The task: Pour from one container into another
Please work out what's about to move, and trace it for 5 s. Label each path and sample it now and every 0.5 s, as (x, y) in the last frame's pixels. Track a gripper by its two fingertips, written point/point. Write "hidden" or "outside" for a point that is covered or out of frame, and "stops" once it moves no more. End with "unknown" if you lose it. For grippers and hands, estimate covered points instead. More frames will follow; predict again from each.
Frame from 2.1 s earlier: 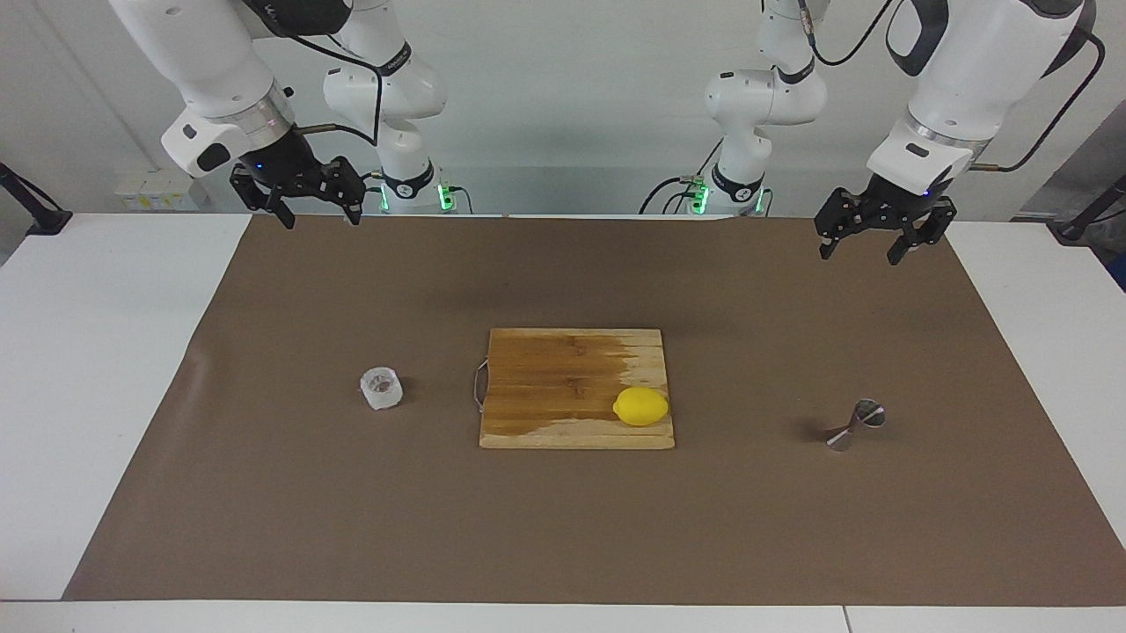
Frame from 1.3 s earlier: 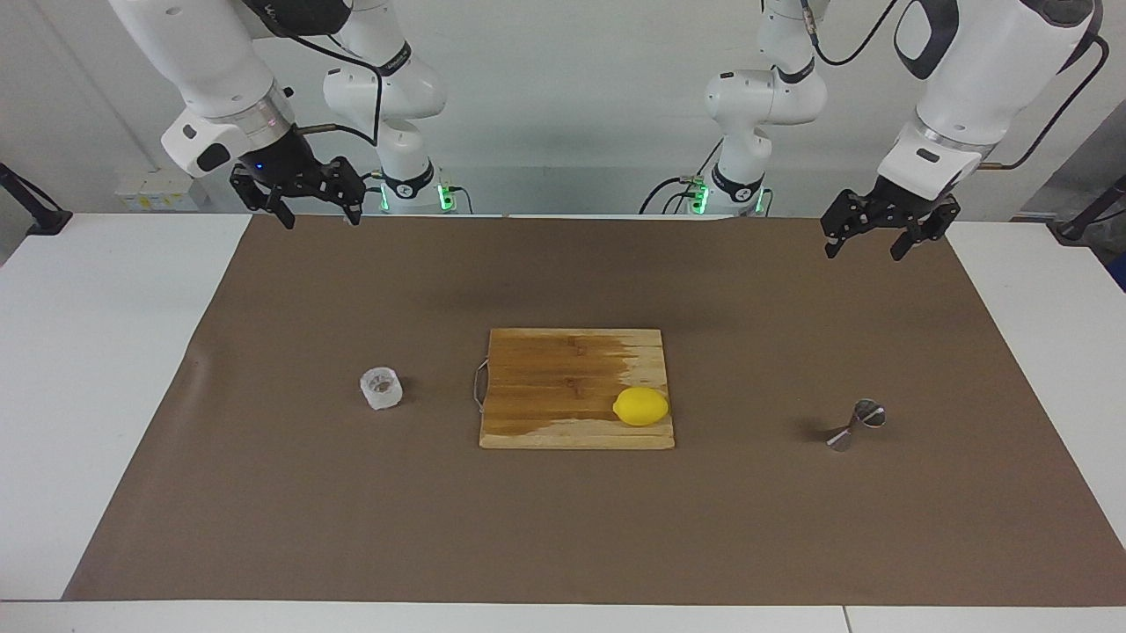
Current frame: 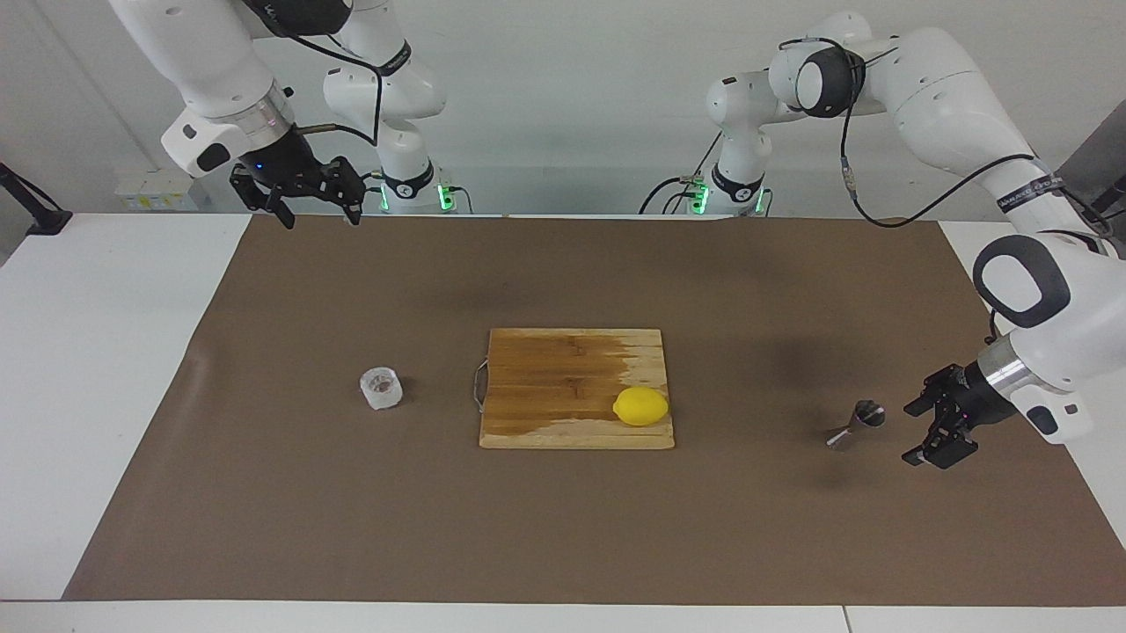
metal jigger: (855, 424) (855, 424) (855, 424) (855, 424) (856, 424) (858, 425) (828, 409) (732, 373) (659, 344) (614, 326) (576, 325)
robot's left gripper: (911, 460)/(911, 415) (927, 464)/(903, 415) (902, 454)/(874, 406) (878, 448)/(848, 401) (874, 451)/(843, 406) (859, 439)/(850, 426) (838, 430)/(829, 416) (738, 396)/(731, 383) (649, 353)/(644, 341) (617, 340)/(612, 327) (569, 337)/(566, 325)

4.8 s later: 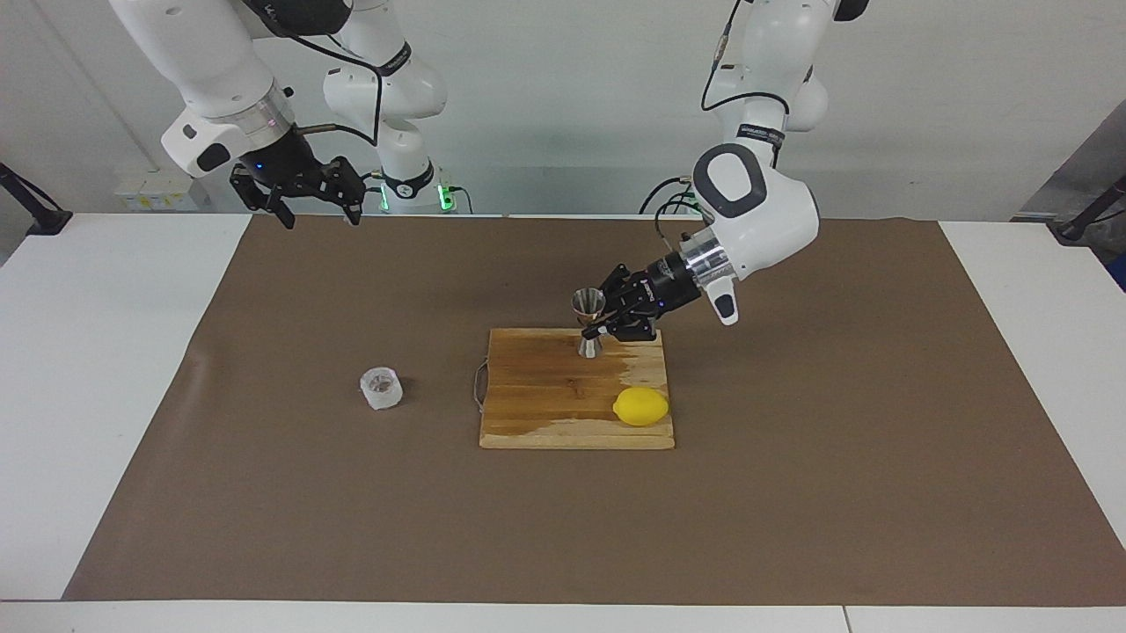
metal jigger: (588, 322) (555, 331) (553, 340) (560, 348) (571, 352) stops
robot's left gripper: (587, 336)/(583, 324) (547, 345)/(545, 334) (547, 356)/(545, 346) (556, 365)/(553, 355) (565, 370)/(561, 357) (583, 382)/(571, 346) (594, 371)/(591, 337) (618, 349)/(629, 323) (669, 331)/(698, 312) (729, 310)/(771, 300) (779, 276)/(834, 278)
robot's right gripper: (294, 223)/(355, 220) (294, 223)/(355, 220) (294, 223)/(355, 220) (294, 223)/(355, 220) (294, 223)/(355, 220) (294, 223)/(355, 220) (294, 223)/(355, 220) (276, 223)/(337, 221) (268, 248)/(330, 227) (273, 279)/(316, 239) (296, 325)/(320, 279)

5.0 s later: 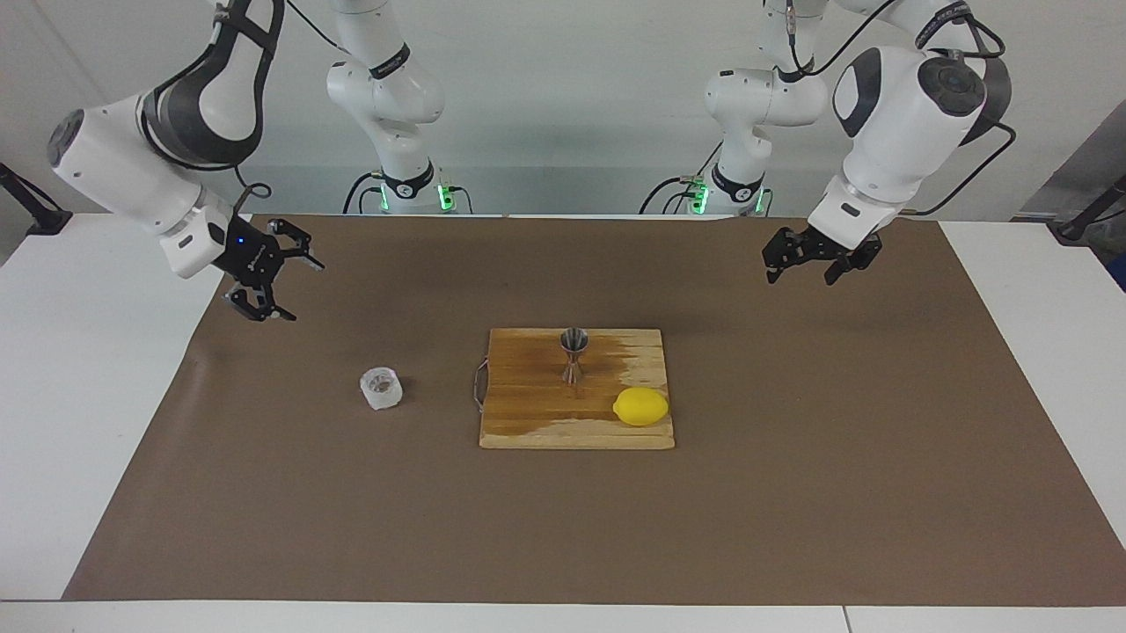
small translucent white cup: (382, 387) (382, 387) (382, 387) (382, 387) (382, 387) (405, 385) (443, 381) (501, 354) (527, 329) (536, 325) (541, 328)
robot's left gripper: (774, 278)/(828, 280) (843, 256)/(905, 259) stops
robot's right gripper: (294, 319)/(320, 273) (331, 367)/(346, 321) (358, 395)/(368, 352) (371, 406)/(379, 365) (384, 410)/(390, 371) (393, 409)/(396, 387) (446, 404)/(453, 379) (518, 369)/(522, 346) (523, 350)/(523, 328) (535, 346)/(532, 325) (537, 350)/(533, 330)

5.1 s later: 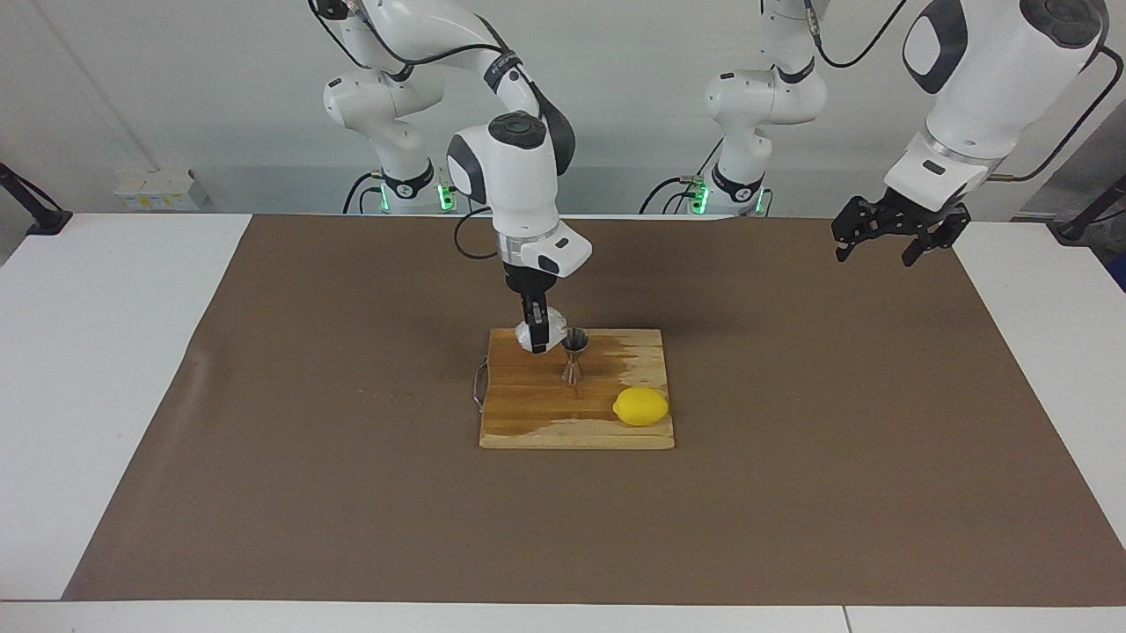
small translucent white cup: (542, 329) (545, 330) (549, 329) (555, 321) (523, 326) (464, 343) (409, 371) (401, 389) stops
robot's right gripper: (539, 351)/(535, 332) (544, 352)/(540, 333) (544, 352)/(540, 333) (549, 348)/(546, 329) (537, 345)/(538, 323) (457, 366)/(462, 343) (416, 392)/(419, 370) (406, 407)/(410, 375) (387, 395)/(396, 352) (357, 378)/(384, 334) (336, 353)/(382, 329)

